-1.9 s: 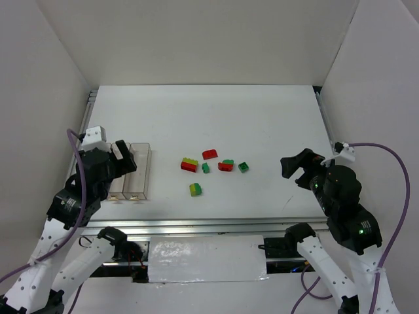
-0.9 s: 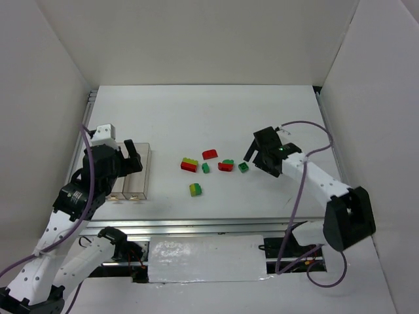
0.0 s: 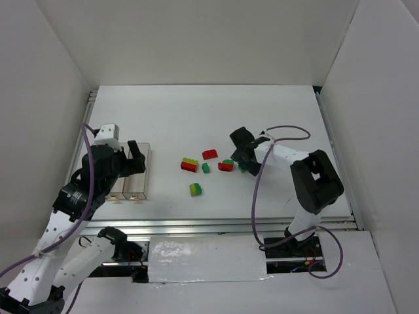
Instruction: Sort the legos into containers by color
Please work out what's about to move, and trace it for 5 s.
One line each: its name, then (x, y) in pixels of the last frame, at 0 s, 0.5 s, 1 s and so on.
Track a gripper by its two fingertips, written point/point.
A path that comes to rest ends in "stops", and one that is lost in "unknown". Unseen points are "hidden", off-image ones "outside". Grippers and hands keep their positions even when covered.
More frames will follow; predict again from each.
green square lego: (244, 167) hidden hidden hidden (135, 176) (140, 176) stops
small green lego: (206, 168) (206, 168) (206, 168) hidden hidden (206, 168) (206, 168) (202, 176) (200, 182) stops
robot's left gripper: (119, 158)/(143, 156) (120, 158)/(144, 156) (93, 165)/(117, 154) (72, 174)/(94, 156) (76, 172)/(99, 155) (84, 166)/(108, 152) (95, 162)/(119, 152) (98, 160)/(122, 151) stops
robot's right gripper: (238, 161)/(252, 172) (243, 165)/(249, 170) (186, 141)/(194, 143) (135, 169)/(143, 168) (122, 167)/(144, 164) (169, 149)/(187, 146) (200, 159)/(212, 156) (205, 167)/(209, 166) (202, 171)/(215, 168) (196, 177)/(210, 175) (196, 181)/(209, 179)

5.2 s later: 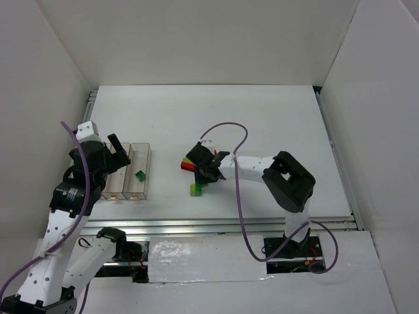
small green lego: (204, 183) (195, 170) (150, 172) (138, 187) (138, 193) stops
robot's left gripper: (100, 159)/(124, 150) (99, 160)/(122, 150) (89, 163)/(113, 151) (89, 164)/(113, 152) (94, 161)/(119, 151) (126, 158)/(148, 155) (127, 158)/(149, 156) (127, 158)/(150, 156) (128, 158)/(150, 156) (153, 157)/(169, 163) (183, 174)/(187, 190)
robot's right gripper: (199, 181)/(207, 180) (192, 169)/(200, 168) (140, 165)/(147, 165) (125, 172)/(141, 169) (156, 161)/(177, 159) (198, 193)/(216, 183) (191, 193)/(202, 176) (193, 197)/(200, 182) (194, 193)/(198, 186) (191, 187)/(194, 181) (198, 198)/(198, 192)

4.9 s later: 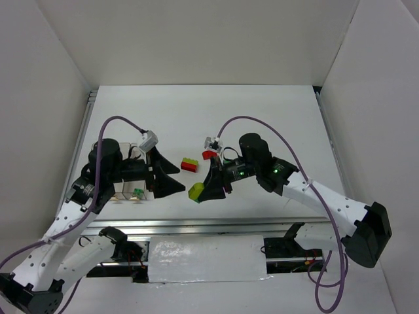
lime rounded lego: (196, 192) (194, 193) (193, 193) (191, 190) (189, 188) (188, 186) (186, 182) (141, 167) (112, 162) (114, 170) (115, 174)
green rectangular lego: (200, 194) (198, 196) (197, 195) (195, 193) (193, 191) (193, 189) (200, 187) (201, 180) (202, 176) (178, 176) (148, 171)
robot's left gripper: (180, 171)/(185, 187) (189, 178)/(193, 190) (188, 178)/(192, 191) (187, 176)/(192, 191) (188, 177)/(192, 189) (188, 181)/(190, 188) (185, 176)/(188, 182) (133, 145)/(142, 143) (106, 161)/(114, 157) (98, 166)/(118, 154) (74, 158)/(94, 140)
robot's right gripper: (198, 198)/(198, 192) (197, 200)/(197, 194) (195, 201)/(195, 195) (194, 198)/(195, 191) (190, 194)/(191, 188) (190, 193)/(190, 187) (199, 193)/(198, 186) (200, 182)/(202, 176) (198, 181)/(201, 176) (187, 181)/(191, 176) (138, 165)/(145, 163)

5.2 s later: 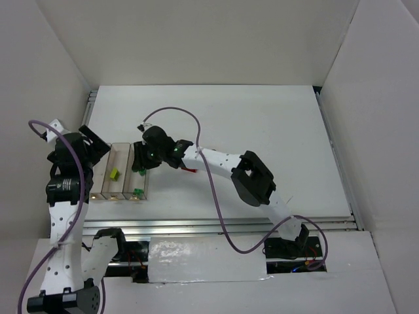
green rectangular lego: (137, 168) (136, 183) (135, 183) (135, 183) (135, 183) hidden hidden (135, 183) stops
long red lego: (189, 167) hidden (189, 167) (189, 167) (189, 167) hidden hidden (212, 187) hidden (214, 187) (203, 183)
long lime lego: hidden hidden (191, 162) (191, 162) hidden hidden hidden (219, 182) hidden hidden (236, 169)
robot's left gripper: (80, 158)/(100, 141) (85, 156)/(105, 141) (141, 155)/(163, 152) (172, 162)/(193, 164) (178, 161)/(198, 164) (181, 164)/(197, 168) (184, 169)/(199, 175) (212, 178)/(223, 193) (215, 179)/(225, 196) (213, 177)/(224, 194) (204, 176)/(215, 192)
robot's right gripper: (133, 168)/(141, 166) (136, 173)/(155, 167) (213, 150)/(234, 153) (230, 165)/(250, 166) (228, 172)/(247, 171) (230, 171)/(249, 170) (239, 165)/(258, 168) (232, 165)/(247, 166) (215, 188)/(226, 187) (215, 183)/(220, 182) (231, 171)/(235, 169)

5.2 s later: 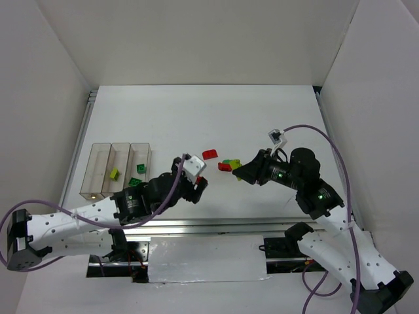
long red lego: (198, 181) hidden (95, 163) (98, 168) (100, 171) (100, 171) (100, 171) (100, 171) (100, 171) hidden (100, 171)
long lime lego: (236, 169) (238, 168) (234, 171) (232, 172) (233, 179) (235, 189) (235, 187) (235, 185) (213, 165) (144, 141) (119, 158)
robot's left gripper: (191, 169)/(206, 181) (84, 162)/(95, 147) (87, 169)/(95, 154) (87, 174)/(97, 155) (149, 136)/(166, 128) (220, 166)/(221, 183) (237, 181)/(238, 194) (237, 180)/(238, 190) (235, 178)/(236, 186) (115, 137)/(123, 132) (109, 154)/(115, 149)
robot's right gripper: (234, 170)/(238, 169) (235, 169)/(240, 168) (230, 173)/(235, 172) (229, 174)/(234, 173) (227, 178)/(230, 176) (234, 195)/(233, 187) (234, 194)/(234, 185) (233, 193)/(233, 184) (232, 193)/(232, 178) (232, 170)/(245, 165) (232, 171)/(246, 168)

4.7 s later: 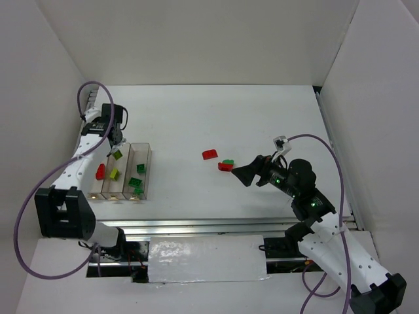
long lime lego: (117, 154) (120, 161) (120, 162) hidden hidden hidden hidden hidden hidden hidden hidden
red curved lego: (209, 154) (209, 154) (209, 154) (209, 154) (209, 154) (209, 154) (208, 154) (204, 159) (199, 170) (191, 179) (185, 174)
robot's left gripper: (109, 151)/(116, 145) (106, 159)/(119, 148) (121, 147)/(142, 136) (130, 158)/(155, 157) (128, 164)/(152, 164) (129, 164)/(153, 163) (130, 163)/(154, 163) (130, 163)/(154, 163) (141, 163)/(162, 159) (175, 175)/(188, 168) (181, 176)/(188, 171)
robot's right gripper: (233, 169)/(247, 166) (232, 171)/(246, 168) (230, 164)/(249, 168) (209, 155)/(230, 154) (201, 147)/(221, 149) (204, 151)/(222, 159) (202, 150)/(217, 157) (201, 151)/(208, 153) (183, 173)/(189, 169) (189, 183)/(192, 176) (182, 177)/(186, 170)

